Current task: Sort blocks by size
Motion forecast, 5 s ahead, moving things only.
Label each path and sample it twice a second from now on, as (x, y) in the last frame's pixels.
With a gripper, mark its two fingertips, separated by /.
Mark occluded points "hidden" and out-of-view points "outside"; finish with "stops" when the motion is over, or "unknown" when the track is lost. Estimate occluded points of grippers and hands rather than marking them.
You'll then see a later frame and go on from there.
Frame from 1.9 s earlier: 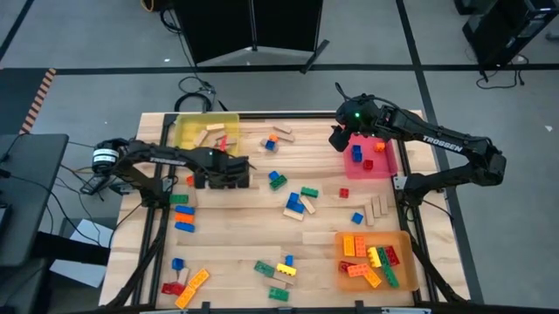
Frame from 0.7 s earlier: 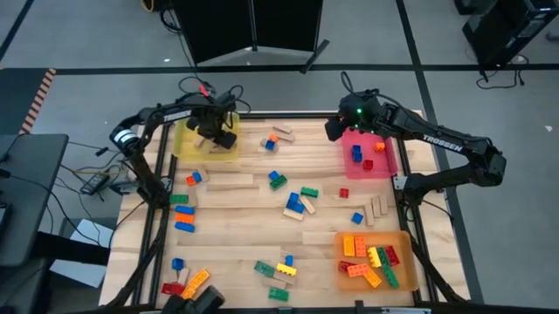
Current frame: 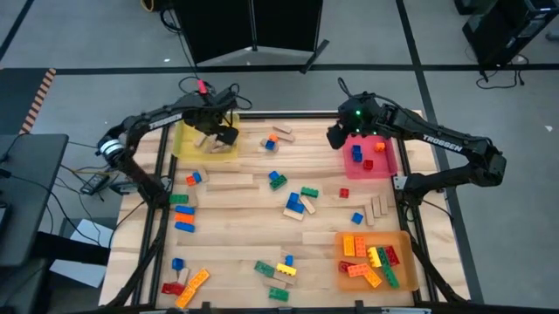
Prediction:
small blue brick: (289, 260) (289, 260) (289, 260) (289, 260) (289, 260) (289, 260) (289, 260) hidden hidden hidden (305, 254)
robot's left gripper: (210, 132)/(221, 137) (245, 161)/(255, 167) (267, 203)/(268, 217) (269, 227)/(267, 241) (268, 235)/(267, 249) (262, 243)/(260, 257) (260, 246)/(259, 260) stops
robot's right gripper: (328, 130)/(337, 123) (340, 143)/(347, 134) (346, 150)/(352, 142) (353, 162)/(359, 157) (341, 188)/(345, 183) (312, 241)/(313, 240) (291, 266)/(291, 258) (282, 278)/(279, 261) (285, 277)/(283, 265) (286, 270)/(285, 264) (308, 246)/(308, 240)

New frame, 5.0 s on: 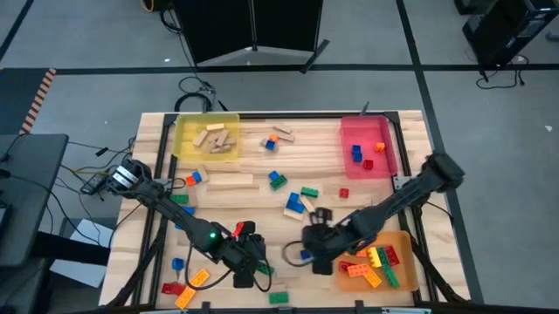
long orange brick: (358, 270) (358, 270) (358, 270) (355, 281) stops
robot's left gripper: (261, 249)/(260, 264) (262, 251)/(262, 266) (268, 255)/(267, 269) (276, 254)/(276, 269) (286, 223)/(291, 234) (286, 192)/(291, 204) (279, 172)/(288, 184) (271, 131)/(283, 142) (269, 139)/(279, 147) stops
robot's right gripper: (308, 246)/(308, 240) (346, 244)/(349, 239) (359, 248)/(362, 244) (360, 258)/(367, 246) (366, 236)/(371, 226) (369, 222)/(373, 211) (367, 218)/(370, 209) (361, 206)/(365, 200) (356, 199)/(361, 194) stops

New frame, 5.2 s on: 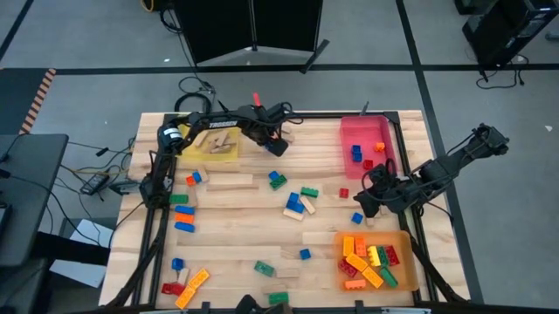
small blue brick: hidden hidden hidden hidden (258, 136) (269, 146) (273, 151) (273, 156) (273, 156) (275, 156) hidden
robot's left gripper: (264, 142)/(275, 149) (266, 143)/(273, 147) (270, 141)/(275, 145) (268, 119)/(274, 123) (253, 126)/(259, 131) (274, 144)/(275, 146) (275, 154)/(275, 155) (275, 156)/(275, 158) (275, 157)/(275, 158) (275, 154)/(275, 156) (273, 145)/(272, 147)
robot's right gripper: (354, 199)/(358, 195) (354, 199)/(357, 195) (352, 193)/(355, 190) (339, 173)/(343, 168) (319, 163)/(325, 152) (303, 166)/(312, 150) (276, 169)/(284, 147) (263, 166)/(268, 148) (265, 160)/(267, 151) (266, 161)/(268, 151) (283, 145)/(287, 136)

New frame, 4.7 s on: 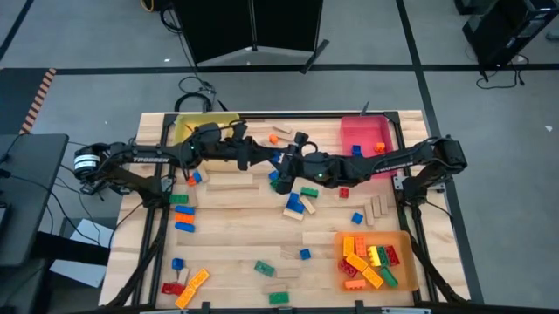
small blue brick: (276, 156) hidden hidden (355, 133) (355, 141) (355, 141) (353, 142) (351, 143) (351, 143) hidden (350, 142)
robot's left gripper: (275, 152)/(275, 155) (271, 142)/(271, 146) (271, 138)/(272, 144) (271, 138)/(272, 144) (271, 138)/(272, 144) (271, 138)/(272, 144) (271, 138)/(272, 144) (271, 138)/(272, 144) (271, 138)/(272, 144) (273, 133)/(273, 141) (249, 155)/(257, 162)
robot's right gripper: (268, 156)/(272, 147) (308, 128)/(314, 121) (342, 127)/(349, 125) (350, 135)/(357, 134) (350, 142)/(359, 140) (348, 143)/(358, 142) (345, 145)/(356, 143) (345, 145)/(357, 143) (347, 143)/(360, 141) (343, 152)/(355, 148) (342, 161)/(352, 153)

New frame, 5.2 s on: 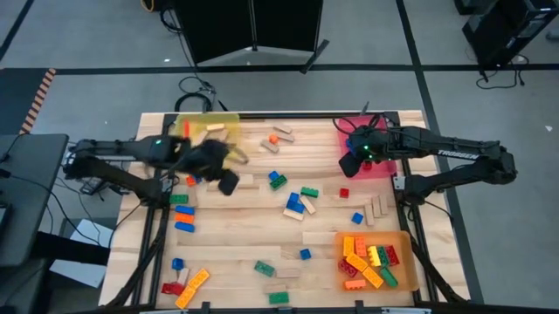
long yellow-orange brick: (199, 278) (199, 278) (199, 278) (199, 278) (199, 278) (199, 278) (230, 240) (262, 201) (286, 170) stops
robot's left gripper: (229, 173)/(237, 179) (194, 216)/(205, 223) (201, 256)/(210, 265) (200, 268)/(208, 279) (196, 272)/(204, 282) (201, 277)/(206, 283) (230, 234)/(235, 240) (276, 173)/(280, 179) (289, 168)/(290, 174) stops
robot's right gripper: (342, 159)/(352, 151) (341, 159)/(350, 151) (341, 160)/(350, 152) (341, 162)/(350, 154) (342, 163)/(350, 154) (342, 163)/(350, 154) (347, 169)/(355, 160) (324, 187)/(328, 178) (296, 182)/(299, 170) (279, 186)/(282, 172) (278, 183)/(281, 171)

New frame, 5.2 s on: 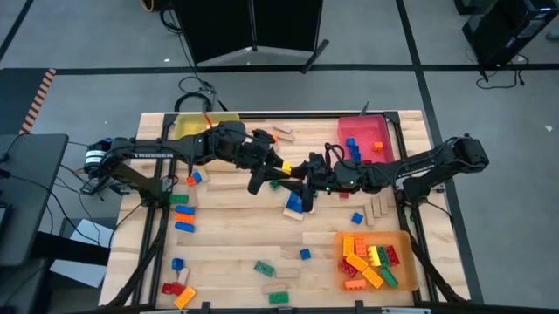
long yellow-orange brick: (286, 171) (296, 170) hidden hidden hidden (368, 267) stops
robot's left gripper: (291, 170)/(289, 178) (290, 160)/(290, 171) (287, 149)/(287, 160) (283, 151)/(283, 161) (284, 149)/(284, 160) (284, 150)/(284, 161) (284, 149)/(284, 160) (283, 148)/(284, 159) (282, 149)/(283, 160) (279, 152)/(281, 163) (271, 141)/(272, 154)
robot's right gripper: (279, 180)/(281, 171) (283, 178)/(285, 172) (321, 194)/(324, 190) (365, 260)/(372, 258) (375, 277)/(384, 274) (364, 271)/(376, 267) (332, 224)/(343, 218) (334, 194)/(350, 192) (338, 194)/(353, 192) (340, 194)/(348, 194) (341, 176)/(349, 176)

